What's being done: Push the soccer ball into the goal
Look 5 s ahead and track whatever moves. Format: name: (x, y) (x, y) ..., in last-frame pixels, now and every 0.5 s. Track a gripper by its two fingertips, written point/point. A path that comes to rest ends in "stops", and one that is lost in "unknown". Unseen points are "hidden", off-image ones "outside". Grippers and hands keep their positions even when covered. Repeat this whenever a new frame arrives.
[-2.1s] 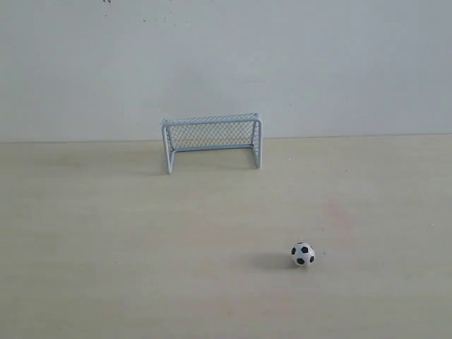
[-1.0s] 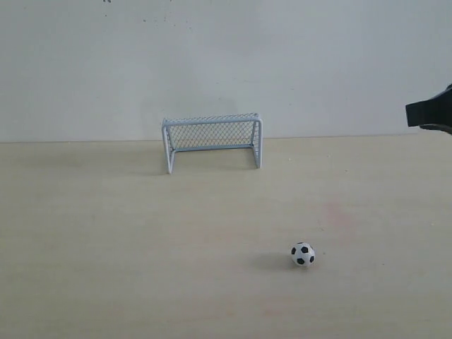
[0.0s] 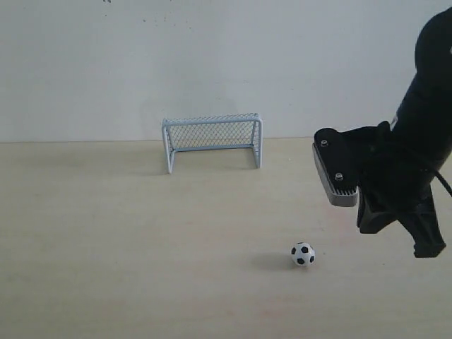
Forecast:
black and white soccer ball: (303, 254) (303, 254) (303, 254) (303, 254) (303, 254) hidden hidden (303, 254) hidden (250, 197) (196, 153)
robot's right gripper: (364, 232)/(364, 232) (351, 238)/(351, 238) (346, 253)/(345, 253) (317, 264)/(317, 264) (322, 281)/(322, 281) (325, 276)/(324, 276) (324, 275)/(324, 274) (320, 269)/(320, 269) (327, 277)/(326, 277) (276, 158)/(276, 158) (299, 175)/(299, 175)

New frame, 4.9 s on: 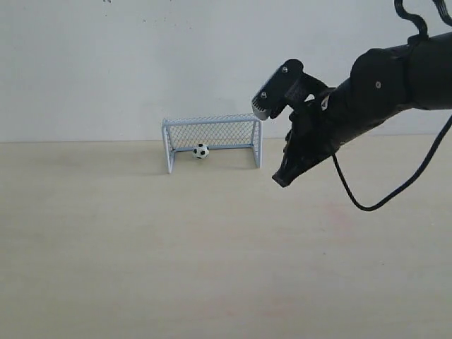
black and white soccer ball: (201, 151) (179, 162) (179, 170) (178, 179) (172, 188) (162, 199) (145, 213) (117, 236) (76, 271) (50, 292) hidden
robot's right gripper: (290, 157)/(290, 157) (353, 221)/(353, 221) (377, 153)/(378, 153) (391, 104)/(392, 104) (438, 67)/(438, 67) outside outside outside outside stops

